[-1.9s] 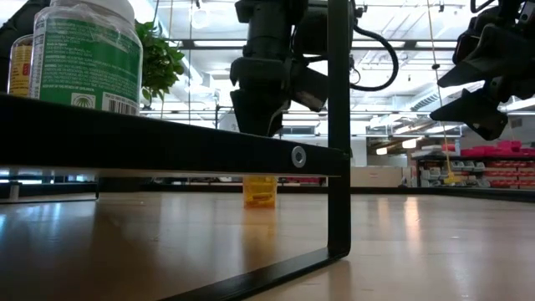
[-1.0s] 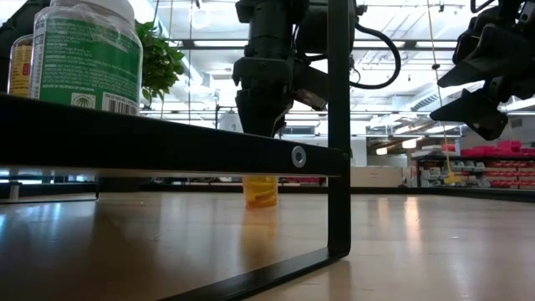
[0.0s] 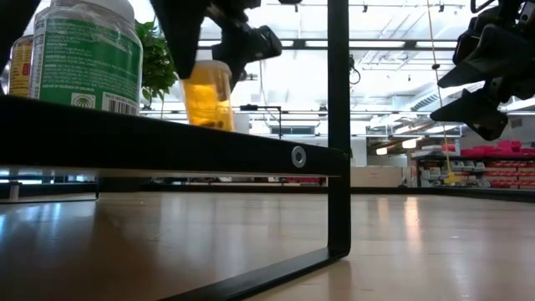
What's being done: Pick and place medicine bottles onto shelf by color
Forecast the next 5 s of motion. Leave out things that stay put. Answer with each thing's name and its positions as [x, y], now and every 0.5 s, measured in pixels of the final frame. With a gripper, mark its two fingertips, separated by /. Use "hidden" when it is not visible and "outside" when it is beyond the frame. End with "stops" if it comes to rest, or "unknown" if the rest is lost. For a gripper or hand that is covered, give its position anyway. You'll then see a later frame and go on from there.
orange pill bottle: [208, 101] [223, 65] [238, 29] [246, 3] [224, 20] [201, 36] [175, 33] [181, 62] [172, 63] [162, 64] [155, 64]
black metal shelf: [171, 138] [171, 138] [171, 138] [171, 138] [171, 138] [171, 138] [171, 138] [171, 138] [163, 139] [156, 140] [150, 140]
robot's left gripper: [224, 103]/[188, 82] [256, 54]/[226, 30] [245, 29]/outside outside [229, 14]/outside [225, 37]/outside [210, 42]/outside [212, 70]/[147, 10] [194, 78]/[116, 10] [218, 41]/outside [208, 22]/outside
robot's right gripper: [436, 88]/[430, 118] [447, 88]/[436, 119] [451, 87]/[439, 119] [457, 91]/[442, 122] [461, 92]/[446, 124] [463, 95]/[448, 127] [464, 96]/[449, 128] [465, 96]/[450, 128] [465, 96]/[450, 128] [465, 96]/[450, 128] [470, 91]/[453, 125]

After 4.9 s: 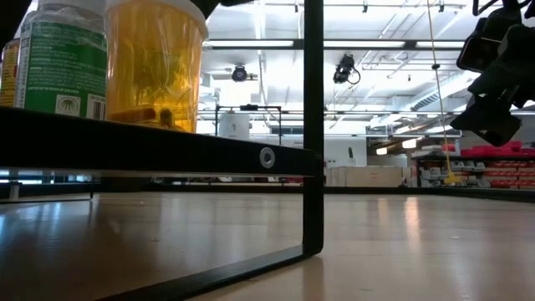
robot's left gripper: [200, 28]/outside outside outside outside outside outside outside stops
robot's right gripper: [466, 94]/[451, 127] [451, 58]/[438, 99] [406, 20]/[401, 46] [386, 16]/[386, 16] [378, 30]/[378, 31] [392, 6]/[392, 6] [421, 13]/[421, 13] [419, 30]/[419, 30] [418, 30]/[418, 30] outside outside

